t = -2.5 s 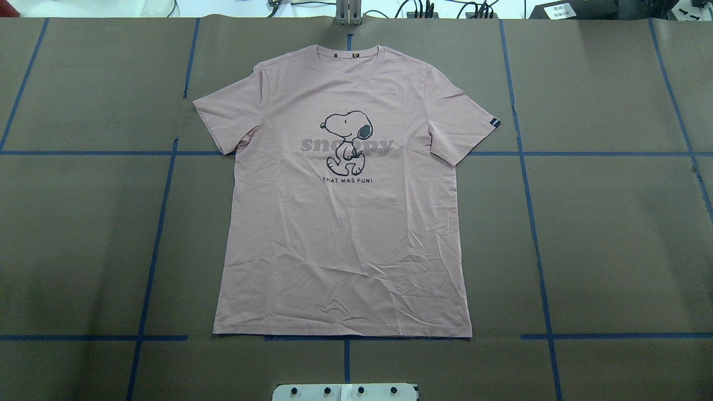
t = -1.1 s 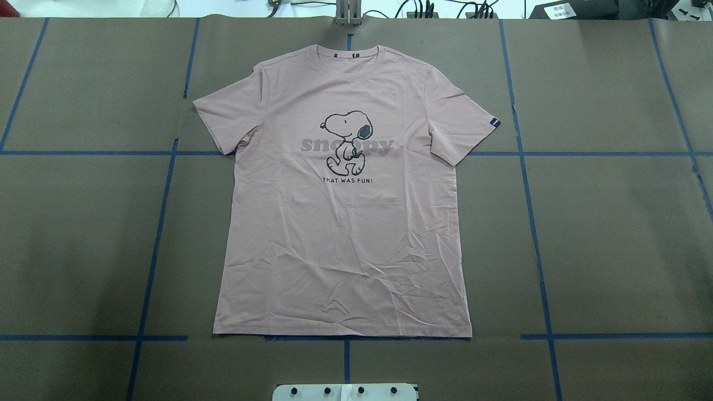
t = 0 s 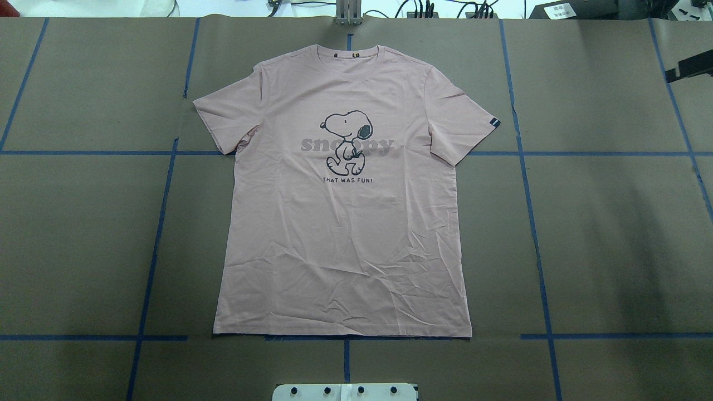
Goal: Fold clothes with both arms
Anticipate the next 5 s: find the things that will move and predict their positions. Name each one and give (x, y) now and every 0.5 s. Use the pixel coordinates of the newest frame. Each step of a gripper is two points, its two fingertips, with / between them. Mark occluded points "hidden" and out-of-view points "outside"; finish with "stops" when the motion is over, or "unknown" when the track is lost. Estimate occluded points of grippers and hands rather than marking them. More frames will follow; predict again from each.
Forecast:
robot's left gripper: outside outside outside outside outside outside outside outside outside outside (21, 72)/(54, 90)
robot's right gripper: (665, 77)/(705, 72) (544, 74)/(581, 74) (495, 99)/(520, 100) (484, 111)/(507, 111) (484, 118)/(506, 118) (485, 121)/(503, 121) (490, 119)/(491, 120) (454, 105)/(455, 106) (416, 108)/(419, 108) (396, 103)/(419, 107) (415, 80)/(454, 81)

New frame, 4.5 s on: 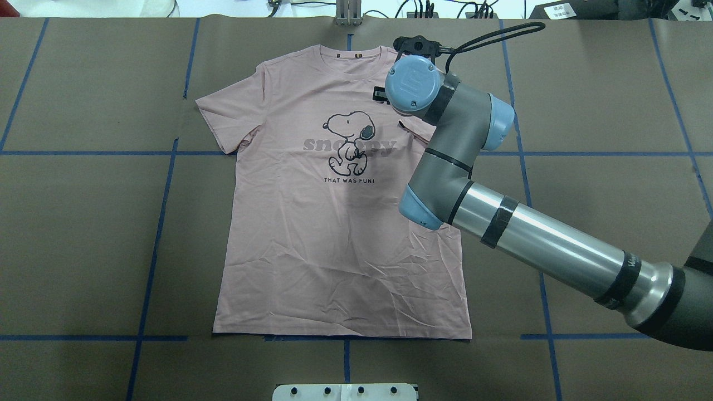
robot's left gripper: outside (26, 74)/(59, 90) (130, 87)/(158, 91) (181, 92)/(203, 93) (189, 93)/(209, 94) (195, 99)/(212, 101) (202, 102)/(209, 102) (215, 95)/(215, 95) (247, 94)/(247, 94) (278, 97)/(279, 97) (281, 93)/(290, 93)
robot's right gripper: (396, 102)/(420, 106) (417, 79)/(457, 79) (514, 69)/(553, 64) (530, 71)/(569, 65) (532, 70)/(571, 64) stops

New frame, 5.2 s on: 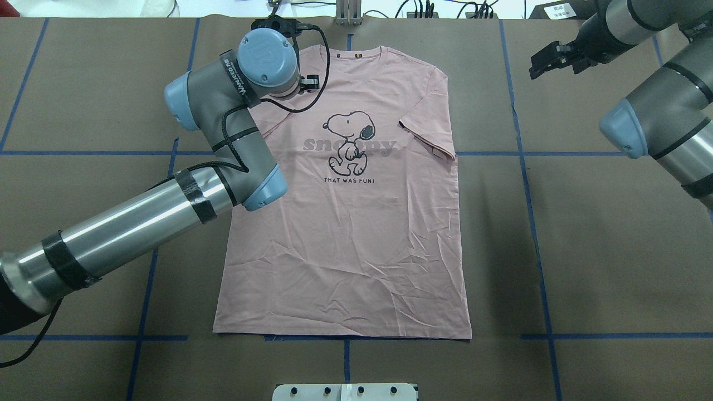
robot's left gripper: (278, 92)/(299, 92) (258, 112)/(299, 113) (245, 180)/(288, 183) (224, 256)/(265, 257) (211, 306)/(244, 305) (214, 320)/(242, 319) (212, 323)/(236, 322) (208, 324)/(230, 324) (214, 326)/(228, 326) (223, 326)/(223, 326) (225, 326)/(226, 326)
robot's right gripper: (531, 76)/(570, 71) (500, 118)/(541, 119) (462, 209)/(505, 214) (440, 286)/(484, 292) (438, 294)/(481, 301) (438, 294)/(481, 300) (438, 294)/(481, 300) (438, 294)/(482, 300) (438, 293)/(482, 300) (439, 295)/(482, 302) (448, 310)/(478, 319)

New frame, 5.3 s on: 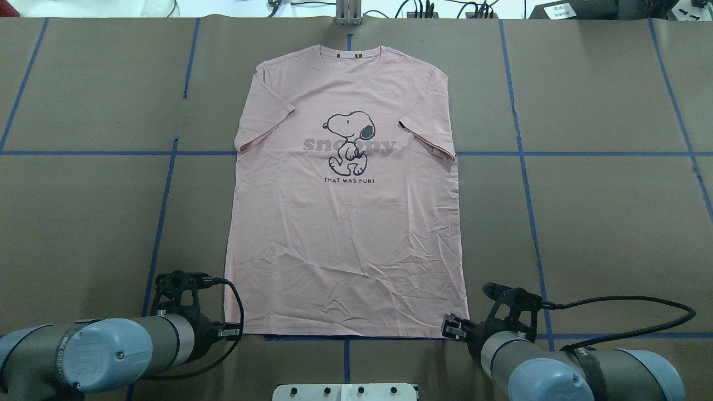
pink Snoopy T-shirt: (345, 197) (345, 197) (345, 197) (347, 198) (355, 222) (362, 246) (361, 224) (361, 201) (359, 191) stops
robot's left gripper: (229, 326)/(229, 326) (230, 326)/(230, 326) (229, 326)/(230, 326) (232, 326)/(232, 326) (229, 330)/(230, 330) (197, 334)/(197, 334) (218, 274)/(219, 274) (229, 199)/(230, 199) (234, 147)/(235, 147) (249, 129)/(250, 129) (247, 119)/(248, 119)
robot's right gripper: (452, 319)/(479, 326) (456, 326)/(478, 332) (460, 330)/(472, 334) (465, 332)/(466, 332) (487, 339)/(487, 339) (531, 356)/(532, 356) (522, 315)/(523, 315) (495, 238)/(496, 238) (471, 184)/(472, 185) (472, 148)/(473, 148) (459, 135)/(460, 135)

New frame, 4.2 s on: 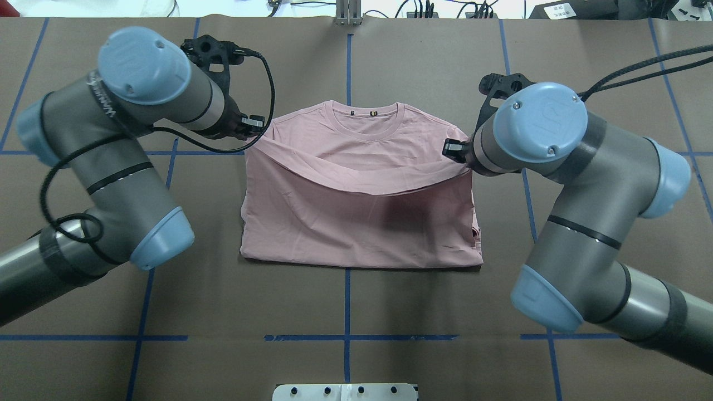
pink Snoopy T-shirt: (360, 189) (359, 187) (357, 183) (356, 180) (355, 179) (355, 179) (355, 179) (355, 179) (355, 179) (355, 179) (342, 171)
robot's left gripper: (244, 136)/(244, 136) (250, 124)/(250, 124) (247, 117)/(248, 117) (250, 113)/(251, 113) (251, 113)/(251, 113) (249, 111)/(259, 113) (213, 136)/(250, 143) (213, 197)/(242, 201) (230, 224)/(250, 226) (237, 232)/(250, 234) (241, 227)/(241, 227)
robot's right gripper: (469, 164)/(470, 164) (467, 138)/(468, 138) (459, 133)/(460, 134) (465, 128)/(465, 129) (466, 125)/(466, 125) (460, 118)/(479, 119) (463, 114)/(505, 111) (478, 121)/(520, 117) stops

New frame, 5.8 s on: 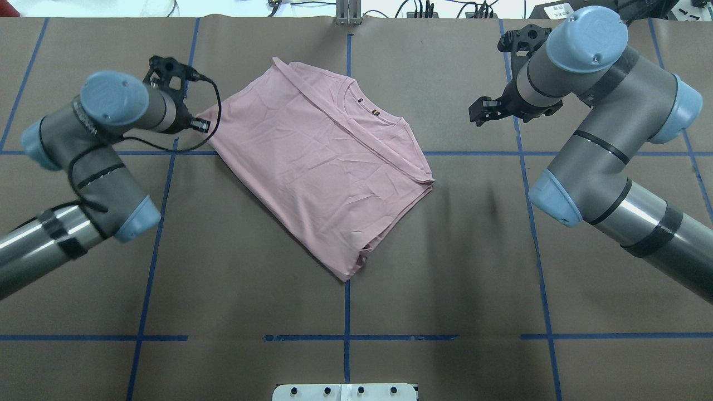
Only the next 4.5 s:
pink Snoopy T-shirt: (321, 158) (298, 143) (283, 134) (283, 134) (283, 134) (283, 134) (283, 134) (285, 134) (285, 135) (302, 151)
robot's left gripper: (197, 125)/(197, 125) (188, 74)/(189, 74) (170, 58)/(188, 66) (162, 50)/(197, 66) (163, 49)/(198, 65) (161, 50)/(197, 66) (160, 51)/(195, 67) (160, 51)/(195, 67) (161, 51)/(196, 67) (165, 48)/(200, 64)
robot's right gripper: (478, 123)/(521, 119) (477, 122)/(519, 119) (440, 120)/(480, 121) (387, 115)/(417, 119) (365, 130)/(387, 133) (363, 139)/(383, 142) (364, 146)/(380, 148) (368, 148)/(378, 149) (371, 148)/(372, 148) (385, 169)/(386, 169)

